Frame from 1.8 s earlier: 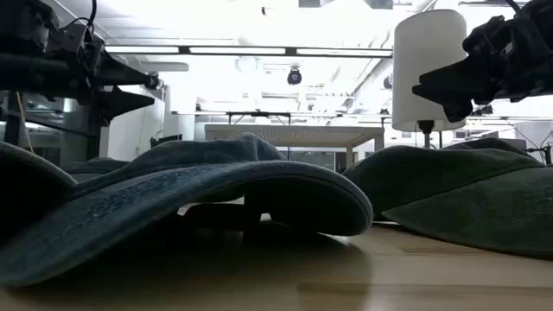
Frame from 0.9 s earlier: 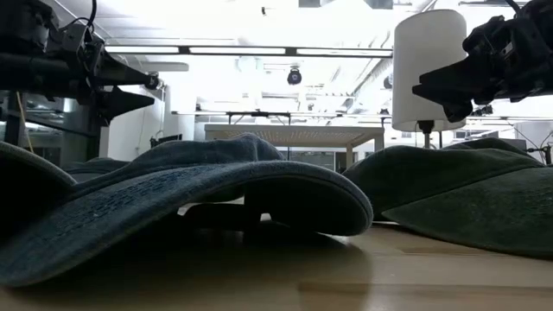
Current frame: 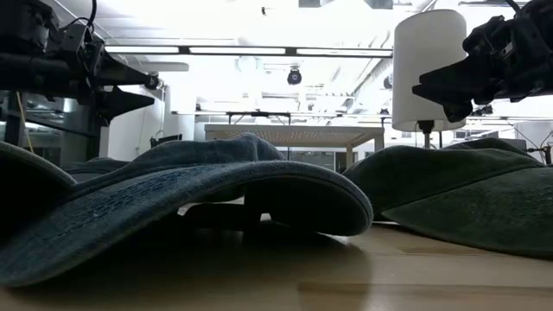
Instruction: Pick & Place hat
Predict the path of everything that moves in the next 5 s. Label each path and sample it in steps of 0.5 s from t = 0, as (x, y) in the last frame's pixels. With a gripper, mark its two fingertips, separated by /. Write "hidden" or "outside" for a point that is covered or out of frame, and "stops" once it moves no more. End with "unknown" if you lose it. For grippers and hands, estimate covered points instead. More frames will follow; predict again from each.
robot's right gripper: (418, 79)/(412, 88) (418, 79)/(412, 88) (418, 79)/(412, 88) (418, 66)/(411, 76) (421, 59)/(416, 69) (413, 62)/(411, 73) (412, 87)/(410, 97) (416, 105)/(416, 114) (444, 131)/(454, 138) (454, 140)/(472, 148) (462, 143)/(484, 150)

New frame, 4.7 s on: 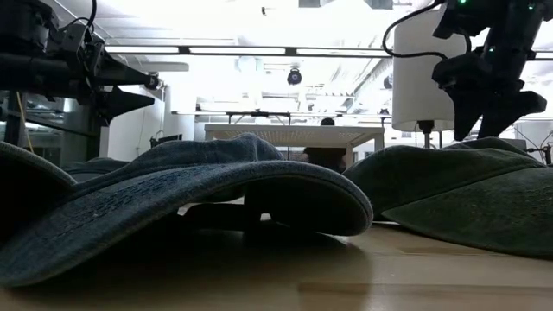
robot's right gripper: (457, 141)/(477, 148) (463, 145)/(485, 151) (478, 150)/(502, 157) (520, 138)/(541, 152) outside outside outside outside outside outside outside

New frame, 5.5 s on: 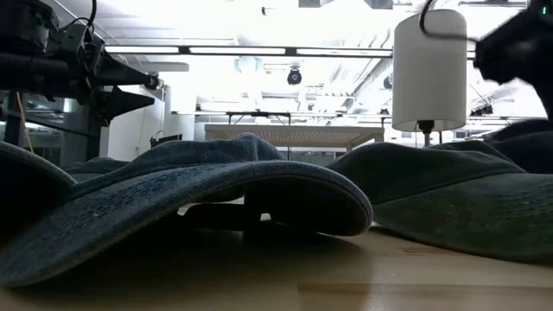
navy baseball cap: (529, 157) (494, 112) (437, 81) (377, 78) (317, 76) (324, 87) (321, 98) (325, 106) (324, 111) (327, 111) (326, 115)
robot's right gripper: outside (522, 63)/(522, 63) (434, 27)/(434, 27) (344, 32)/(344, 32) (326, 44)/(326, 44) (331, 56)/(331, 56) (326, 77)/(326, 77) (324, 88)/(324, 88) (320, 100)/(320, 100) (322, 102)/(322, 102) (320, 102)/(327, 104)

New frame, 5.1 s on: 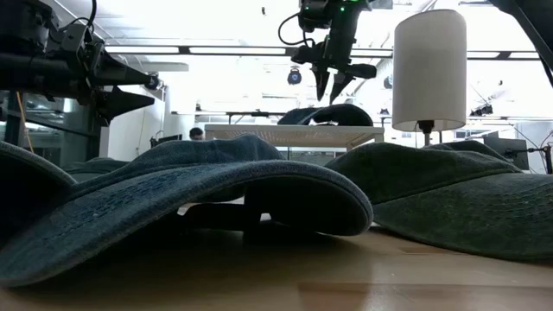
robot's right gripper: (320, 102)/(329, 104) (321, 91)/(334, 94) (332, 67)/(344, 72) (345, 39)/(359, 45) outside/(364, 9) outside (415, 28)/(431, 39) (427, 89)/(451, 100) (439, 128)/(463, 139) (440, 152)/(469, 160) (445, 196)/(483, 201)

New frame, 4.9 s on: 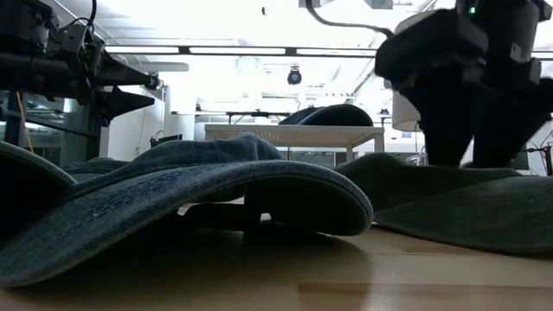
green baseball cap: (455, 204) (459, 210) (463, 212) (458, 188) (448, 118) (437, 70) (422, 56) (398, 46) (361, 49) (327, 43) (312, 37)
robot's left gripper: (153, 101)/(150, 81) (153, 101)/(150, 81) (153, 101)/(150, 81) (153, 101)/(150, 81) (153, 102)/(151, 82) (152, 105)/(154, 87) (153, 105)/(153, 85) (153, 99)/(152, 76) (157, 72)/(150, 41) (187, 47)/(183, 10) (218, 26)/outside
robot's right gripper: (440, 182)/(477, 187) (481, 236)/(507, 237) (491, 242)/(494, 242) (462, 171)/(465, 172) (455, 113)/(457, 115) (417, 38)/(419, 41) (393, 22)/(394, 25) (369, 32)/(370, 34) (335, 32)/(337, 35) (320, 29)/(322, 30) (314, 22)/(315, 23)

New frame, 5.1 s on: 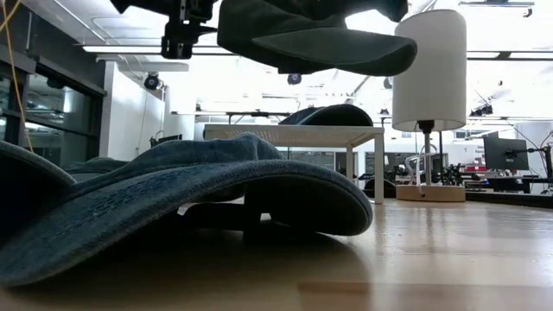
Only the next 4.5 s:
green baseball cap: (311, 36) (307, 42) (303, 42) (300, 41) (296, 45) (252, 60) (239, 54) (229, 48) (227, 37) (231, 29)
robot's left gripper: (218, 27)/outside (230, 31)/outside (262, 34)/outside (274, 36)/(284, 5) (278, 11)/(278, 9) outside outside outside outside outside
robot's right gripper: (314, 22)/(315, 23) (312, 30)/(313, 31) (307, 29)/(308, 30) (306, 30)/(307, 31) (305, 35)/(306, 36) (297, 17)/(304, 34) outside outside outside outside

